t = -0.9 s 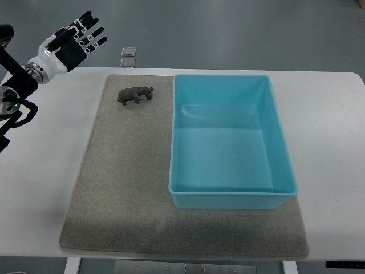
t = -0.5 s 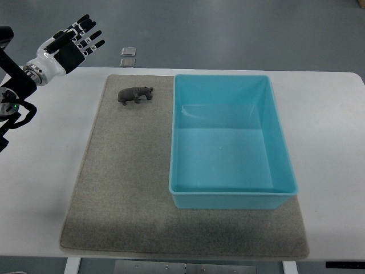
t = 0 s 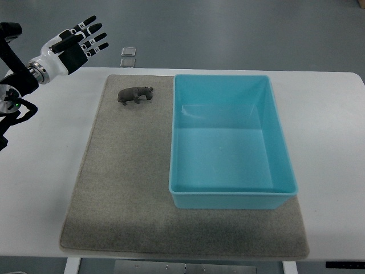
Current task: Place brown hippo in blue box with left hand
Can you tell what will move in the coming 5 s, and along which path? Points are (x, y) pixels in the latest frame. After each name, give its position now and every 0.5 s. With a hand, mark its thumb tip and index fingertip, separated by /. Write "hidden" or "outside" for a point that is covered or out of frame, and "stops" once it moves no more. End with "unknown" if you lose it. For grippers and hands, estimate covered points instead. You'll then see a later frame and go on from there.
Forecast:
brown toy hippo: (135, 95) (135, 95) (135, 95) (135, 95) (135, 95) (135, 95) (135, 95) (136, 95) (138, 94) (133, 83) (133, 65)
left robot hand: (101, 25)/(95, 17) (114, 58)/(107, 29) (108, 88)/(111, 48) (117, 101)/(128, 62) (129, 107)/(139, 70) (132, 104)/(141, 80) (132, 101)/(139, 88) (133, 102)/(140, 89) (135, 101)/(142, 88) (128, 89)/(136, 76) (126, 72)/(137, 57)

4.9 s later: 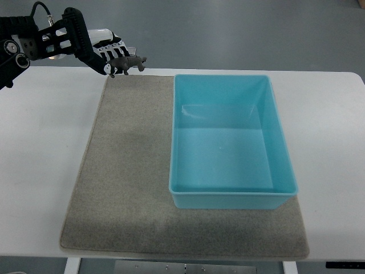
brown toy hippo: (125, 64) (159, 67) (204, 89) (220, 111) (223, 127) (231, 123) (236, 116) (234, 117) stops
left robot hand: (119, 71)/(129, 57) (151, 74)/(165, 59) (195, 95)/(210, 82) (211, 116)/(225, 104) (216, 121)/(237, 100) (220, 114)/(245, 73) (198, 94)/(219, 53) (157, 68)/(170, 41) (117, 41)/(121, 29) (97, 34)/(101, 29) (95, 32)/(99, 27)

